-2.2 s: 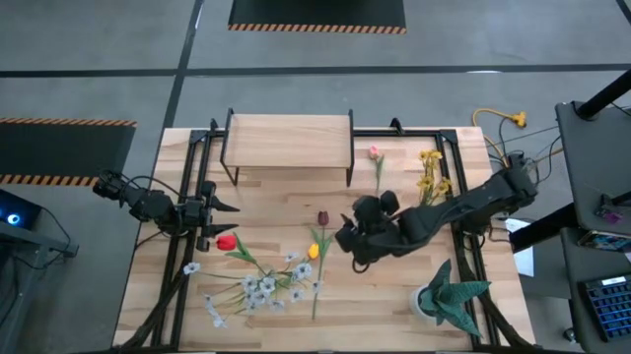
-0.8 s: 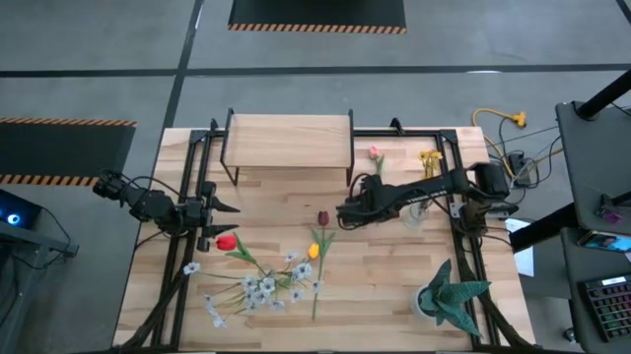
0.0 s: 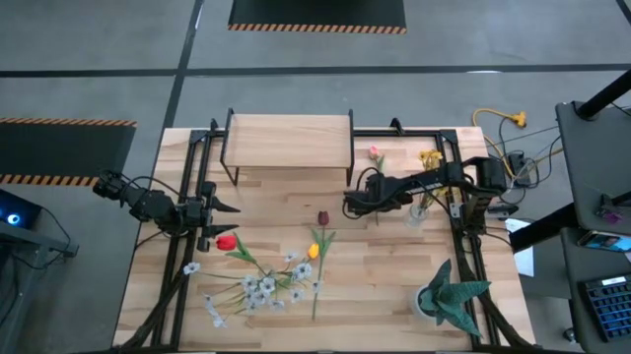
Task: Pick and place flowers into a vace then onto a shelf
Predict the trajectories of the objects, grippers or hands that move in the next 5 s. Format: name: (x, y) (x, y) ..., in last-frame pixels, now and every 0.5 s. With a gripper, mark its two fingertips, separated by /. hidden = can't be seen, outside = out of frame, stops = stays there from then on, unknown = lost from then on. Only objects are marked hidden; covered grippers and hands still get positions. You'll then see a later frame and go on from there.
pink tulip: (378, 179) (378, 179) (375, 188) (372, 198) (369, 207) (358, 224) (342, 210) (327, 200) (315, 201) (311, 202) (303, 202)
robot's right gripper: (374, 200)/(387, 197) (372, 203)/(383, 200) (375, 206)/(375, 206) (373, 212)/(373, 212) (376, 230)/(376, 230) (375, 246)/(375, 246) (369, 236)/(369, 236) (351, 210)/(351, 210) (346, 211)/(346, 211) (327, 218)/(327, 218) (316, 208)/(316, 208)

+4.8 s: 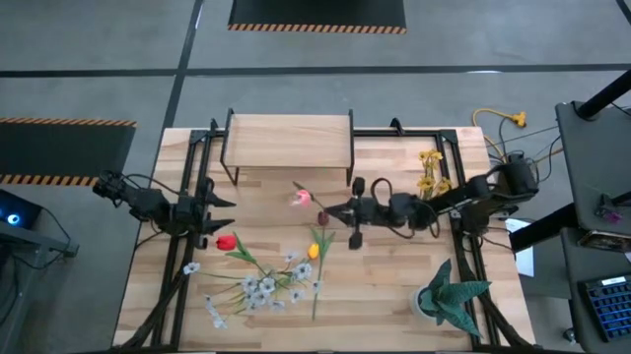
pink tulip: (312, 202) (298, 203) (294, 204) (293, 203) (292, 198) (287, 188) (270, 174) (246, 159) (247, 158) (253, 167) (259, 176)
robot's left gripper: (237, 208)/(236, 222) (238, 191)/(241, 215) (265, 190)/(270, 216) (291, 176)/(299, 201) (296, 182)/(298, 190) (291, 176)/(291, 176) (276, 163)/(276, 163) (254, 151)/(254, 151) (255, 150)/(255, 150) (248, 147)/(248, 147) (249, 150)/(249, 150)
robot's right gripper: (324, 210)/(324, 210) (308, 205)/(308, 205) (308, 210)/(308, 210) (308, 209)/(308, 209) (308, 208)/(308, 208) (310, 203)/(311, 198) (343, 206)/(343, 200) (381, 208)/(381, 205) (395, 237)/(393, 234) (402, 239)/(400, 236) (406, 238)/(404, 235)

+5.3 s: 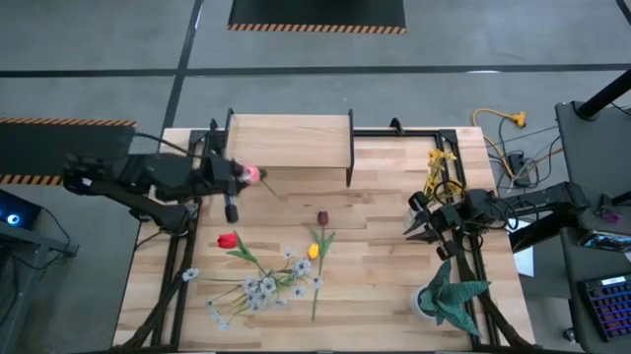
pink tulip: (262, 181) (256, 201) (255, 230) (259, 234) (263, 243) (265, 255) (266, 255) (270, 257) stops
robot's left gripper: (265, 171)/(265, 171) (262, 187)/(262, 187) (262, 217)/(262, 217) (268, 218)/(268, 218) (272, 225)/(272, 225) (273, 238)/(273, 239) (273, 229)/(269, 246) (251, 208)/(243, 233) (226, 209)/(227, 229) (228, 227)/(230, 244) (246, 246)/(243, 261)

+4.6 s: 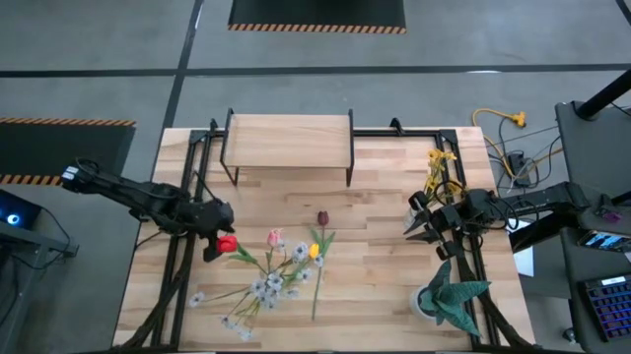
pink tulip: (271, 258) (271, 258) (271, 258) (271, 258) (271, 257) (272, 257) (273, 256) (274, 242) (275, 213) (277, 193) (276, 191)
glass vase with white flowers: (269, 287) (269, 287) (269, 287) (269, 287) (269, 287) (270, 286) (270, 284) (275, 271) (286, 239) (291, 215) (292, 211)
red tulip: (246, 258) (246, 258) (246, 258) (246, 258) (246, 258) (249, 258) (252, 258) (256, 249) (262, 225) (264, 206) (262, 204)
robot's left gripper: (234, 232)/(235, 249) (249, 249)/(244, 264) (256, 258)/(248, 274) (260, 254)/(251, 271) (271, 257)/(260, 278) (282, 264)/(272, 285) (284, 268)/(276, 284) (286, 261)/(282, 272) (291, 222)/(292, 234) (290, 205)/(293, 215) (288, 204)/(292, 218)

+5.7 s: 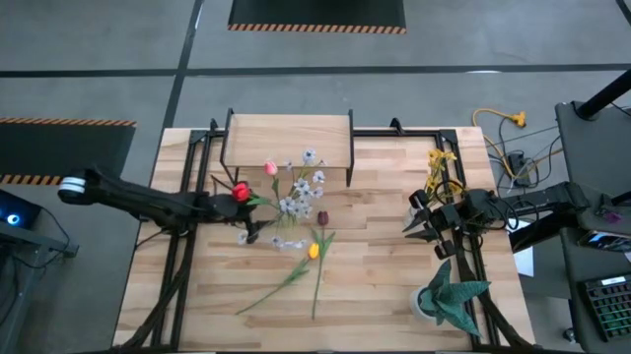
yellow tulip: (287, 279) (287, 279) (287, 279) (287, 279) (287, 279) (287, 279) (287, 279) (287, 279) (286, 280) (288, 283) (293, 292)
robot's left gripper: (271, 201)/(276, 219) (259, 214)/(261, 231) (258, 233)/(258, 248) (246, 250)/(249, 266) (254, 268)/(262, 284) (267, 281)/(277, 299) (269, 285)/(281, 301) (266, 284)/(278, 300) (265, 292)/(271, 301) (263, 304)/(263, 304) (262, 308)/(262, 309)

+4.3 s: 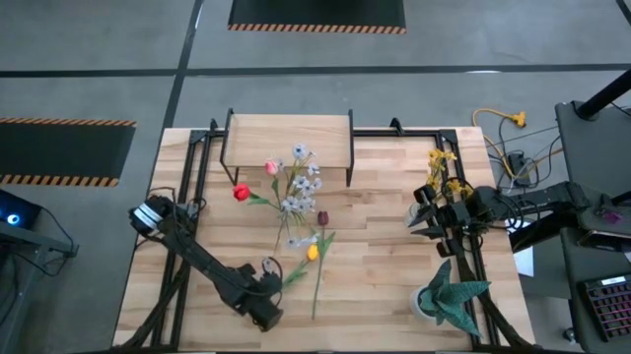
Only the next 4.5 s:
yellow tulip: (286, 281) (291, 286) (297, 300) (285, 276) (282, 275) (280, 273) (288, 275) (303, 280) (317, 280) (326, 272)
robot's left gripper: (264, 301)/(265, 302) (263, 307)/(263, 307) (275, 303)/(275, 303) (277, 283)/(277, 283) (276, 281)/(276, 281) (274, 277)/(274, 277) (279, 282)/(279, 282) (293, 288)/(293, 288) (303, 281)/(303, 281) (309, 276)/(309, 276)
robot's right gripper: (410, 231)/(409, 228) (410, 231)/(409, 227) (410, 231)/(409, 227) (411, 232)/(409, 228) (422, 231)/(417, 218) (404, 255)/(394, 236) (360, 290)/(353, 270) (340, 296)/(335, 274) (335, 292)/(330, 271) (333, 286)/(329, 265)

